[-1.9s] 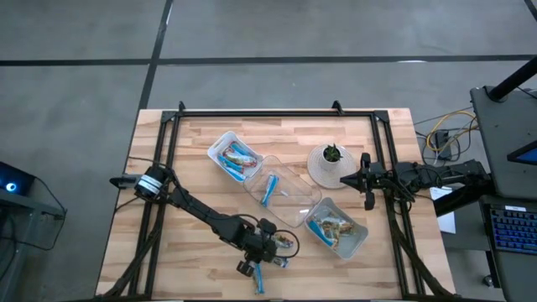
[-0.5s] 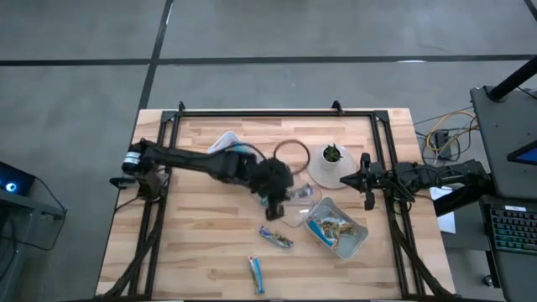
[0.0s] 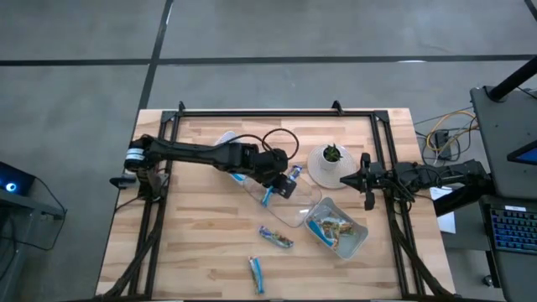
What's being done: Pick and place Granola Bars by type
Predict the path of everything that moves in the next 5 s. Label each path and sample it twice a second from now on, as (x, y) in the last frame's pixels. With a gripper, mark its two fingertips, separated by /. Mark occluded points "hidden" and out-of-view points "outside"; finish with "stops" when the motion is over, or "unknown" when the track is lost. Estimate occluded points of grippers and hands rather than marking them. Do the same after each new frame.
purple and silver granola bar: (289, 180) (287, 189) (288, 202) stops
left gripper: (290, 185)/(284, 181) (288, 193)/(281, 189) (290, 196)/(280, 188) (286, 204)/(279, 194) (280, 215)/(279, 202) (268, 242)/(274, 230) (266, 242)/(273, 230) (270, 243)/(276, 231) (270, 242)/(276, 231) stops

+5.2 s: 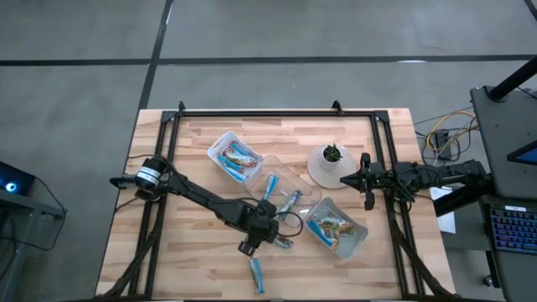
teal and silver granola bar: (276, 237) (276, 238) (275, 238) (275, 238) (275, 238) (279, 217) (284, 190) (283, 183) (283, 185) (283, 194) (283, 196)
left gripper: (266, 240)/(273, 228) (267, 240)/(273, 230) (268, 239)/(273, 232) (268, 239)/(273, 232) (268, 239)/(273, 232) (274, 220)/(275, 213) (280, 195)/(277, 188) (281, 190)/(276, 184) (281, 191)/(276, 185) (283, 193)/(274, 183) (280, 205)/(275, 192)

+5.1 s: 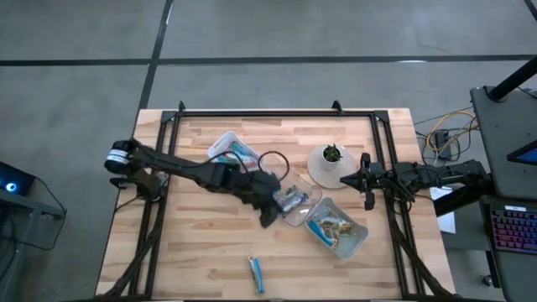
left gripper: (279, 208)/(275, 194) (264, 232)/(266, 219) (250, 256)/(258, 245) (245, 269)/(255, 258) (247, 274)/(258, 263) (249, 277)/(261, 268) (245, 279)/(259, 272) (242, 280)/(257, 276) (248, 279)/(263, 273) stops

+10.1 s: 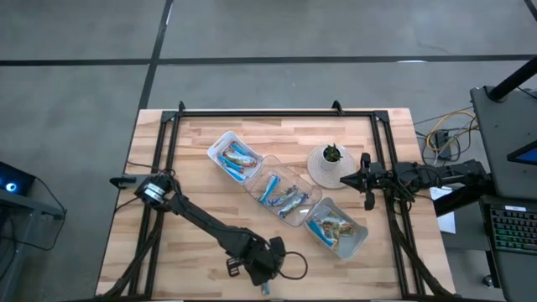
light blue granola bar: (262, 276) (286, 257) (309, 241) (324, 235) (339, 230) (341, 227) (341, 225) (341, 222) (341, 225) (341, 230) (341, 234)
left gripper: (257, 273)/(264, 271) (281, 255)/(288, 251) (302, 239)/(309, 234) (316, 235)/(322, 229) (330, 231)/(335, 224) (332, 227)/(336, 221) (331, 225)/(336, 218) (332, 222)/(336, 216) (331, 223)/(336, 214) (330, 224)/(336, 213) (325, 223)/(332, 211)

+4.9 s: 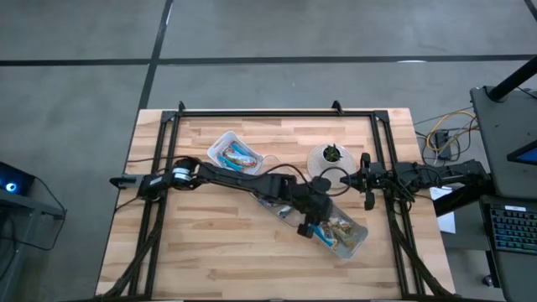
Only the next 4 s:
left gripper: (329, 226)/(336, 212) (311, 212)/(316, 204) (281, 195)/(282, 191) (235, 179)/(235, 176) (217, 181)/(217, 180) (211, 182)/(211, 180) (210, 187)/(211, 184) (210, 189)/(211, 187) (213, 185)/(213, 183)

